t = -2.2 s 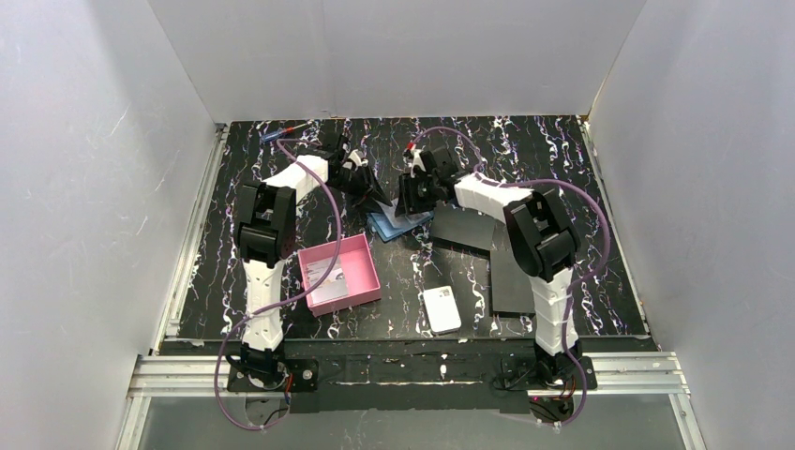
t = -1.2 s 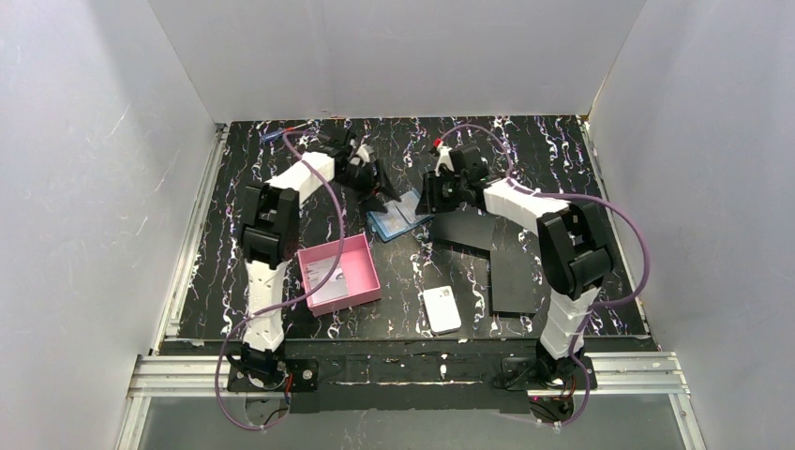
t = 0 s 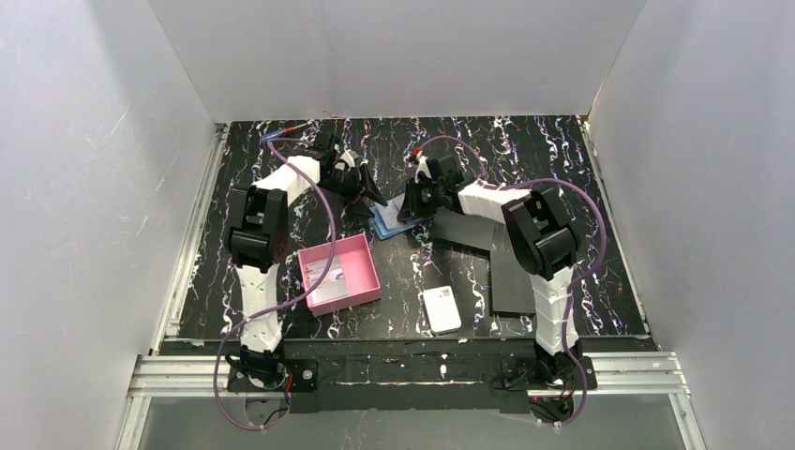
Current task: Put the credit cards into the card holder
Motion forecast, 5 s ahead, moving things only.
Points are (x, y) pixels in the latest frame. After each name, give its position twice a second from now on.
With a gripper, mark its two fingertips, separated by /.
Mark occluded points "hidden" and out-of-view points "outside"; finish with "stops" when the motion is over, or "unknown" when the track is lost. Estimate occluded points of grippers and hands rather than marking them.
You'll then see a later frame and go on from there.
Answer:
robot's left gripper: (376, 214)/(386, 206) (379, 215)/(392, 205) (384, 209)/(395, 200) (392, 203)/(403, 194) (373, 219)/(386, 209) (375, 218)/(387, 208) (383, 218)/(395, 209) (375, 211)/(390, 202) (378, 220)/(394, 209) (390, 212)/(403, 202) (401, 207)/(414, 197)
robot's right gripper: (397, 218)/(401, 217) (397, 217)/(400, 217) (397, 217)/(400, 217) (404, 205)/(407, 206) (395, 212)/(400, 212) (398, 215)/(399, 215) (398, 215)/(399, 215) (398, 215)/(399, 215) (398, 215)/(399, 215) (398, 215)/(399, 215) (423, 194)/(428, 195)

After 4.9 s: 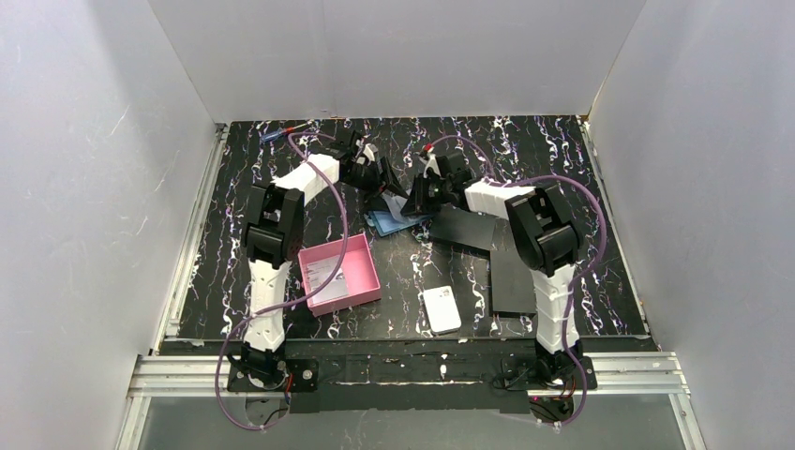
robot's left gripper: (394, 208)/(407, 198) (406, 203)/(420, 193) (399, 197)/(414, 186) (305, 218)/(327, 208) (304, 254)/(318, 244) (310, 259)/(321, 250) stops
robot's right gripper: (401, 211)/(405, 212) (444, 185)/(450, 187) (450, 190)/(466, 192) (342, 253)/(356, 232) (328, 256)/(348, 251) (332, 271)/(352, 266) (335, 275)/(354, 270) (336, 274)/(350, 271) stops

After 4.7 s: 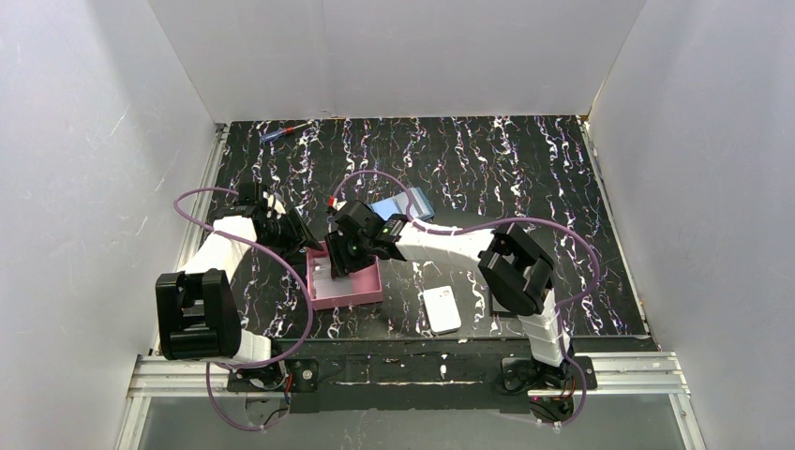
silver credit card with gold print: (332, 277) (330, 276) (328, 276) (328, 276) (332, 257) (344, 248) (348, 245) (348, 247) (348, 249) (347, 243) (340, 247)
silver credit card with black stripe: hidden hidden hidden (329, 280) (333, 261) (346, 251) (351, 249) (350, 251) (350, 252) (349, 247) (344, 251)
robot's left gripper: (311, 259)/(322, 250) (310, 259)/(322, 250) (310, 259)/(322, 250) (309, 259)/(322, 250) (307, 229)/(324, 218) (323, 241)/(335, 232) (328, 243)/(339, 231) (330, 241)/(339, 230) (329, 239)/(339, 228) (330, 235)/(338, 226) (336, 236)/(338, 232)
robot's right gripper: (331, 276)/(347, 271) (335, 274)/(343, 271) (325, 276)/(332, 272) (330, 271)/(330, 271) (346, 232)/(346, 232) (364, 228)/(364, 228) (362, 227)/(362, 227) (361, 230)/(361, 230) (363, 234)/(363, 234) (363, 233)/(363, 233) (359, 227)/(359, 227)

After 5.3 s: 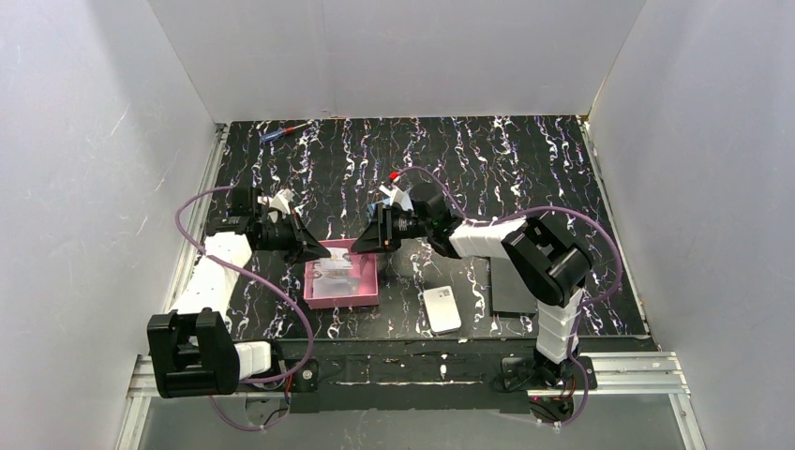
silver credit card with gold print: (333, 260) (339, 242) (351, 234) (364, 237) (373, 246) (396, 224) (411, 204) (408, 191) (402, 179) (397, 188) (391, 197)
silver credit card with black stripe: (338, 262) (357, 263) stops
robot's left gripper: (329, 253)/(329, 253) (332, 236)/(332, 236) (341, 218)/(341, 218) (361, 236)/(361, 236) (372, 243)/(372, 243) (352, 217)/(363, 209) (378, 202)/(384, 198) (390, 195)/(397, 184) (396, 170)/(397, 168) (391, 185)/(391, 185) (384, 195)/(384, 195)
robot's right gripper: (352, 247)/(358, 249) (362, 236)/(375, 231) (369, 220)/(377, 224) (384, 234)/(384, 232) (386, 249)/(386, 249) (424, 208)/(424, 208) (416, 211)/(416, 211) (412, 186)/(412, 186) (408, 176)/(408, 176) (413, 177)/(420, 185) (409, 198)/(409, 198)

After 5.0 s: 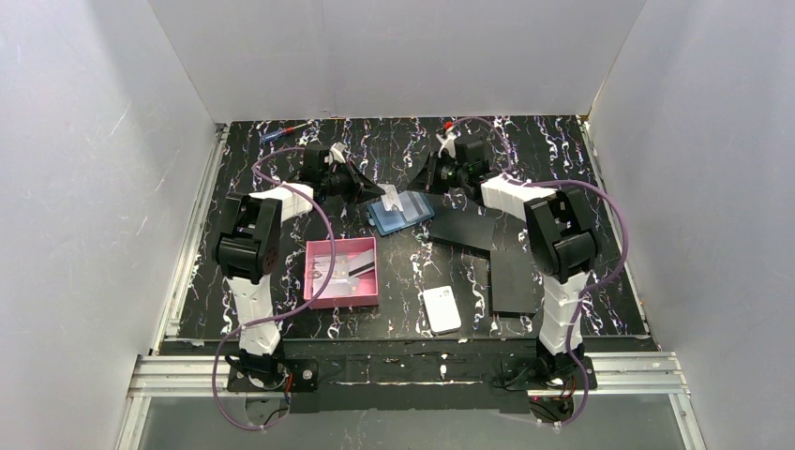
silver credit card with gold print: (390, 198) (395, 207) (397, 209) (400, 209) (402, 209) (402, 209) (403, 208) (404, 206) stops
robot's left gripper: (384, 192)/(384, 192) (385, 201)/(385, 201) (386, 206)/(386, 206) (388, 208)/(388, 208) (389, 207)/(389, 207) (388, 207)/(388, 207) (389, 205)/(389, 205) (391, 204)/(391, 204) (394, 202)/(394, 202) (397, 201)/(397, 201) (400, 200)/(406, 196)
robot's right gripper: (408, 186)/(410, 186) (411, 203)/(411, 203) (411, 203)/(411, 203) (411, 203)/(411, 203) (411, 203)/(411, 203) (411, 203)/(411, 203) (412, 203)/(412, 203) (412, 202)/(412, 202) (415, 194)/(419, 195) stops

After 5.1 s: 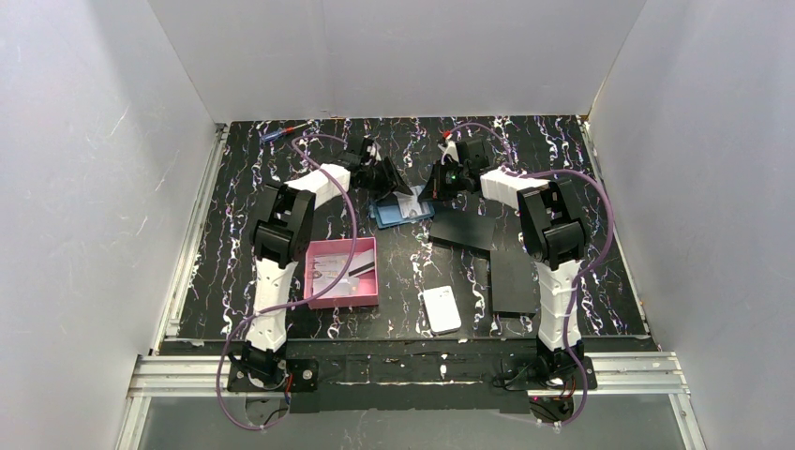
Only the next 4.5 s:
robot's left gripper: (403, 200)/(412, 194) (403, 203)/(418, 193) (402, 207)/(419, 195) (408, 204)/(426, 193) (408, 203)/(427, 192) (395, 190)/(415, 177) (312, 180)/(338, 168) (286, 251)/(314, 233) (275, 256)/(304, 237) (273, 254)/(302, 234)
robot's right gripper: (420, 198)/(420, 198) (424, 195)/(429, 196) (425, 200)/(429, 201) (425, 198)/(427, 198) (424, 198)/(427, 199) (430, 185)/(449, 189) (378, 216)/(395, 191) (371, 266)/(359, 234) (367, 281)/(354, 254) (365, 286)/(354, 262)

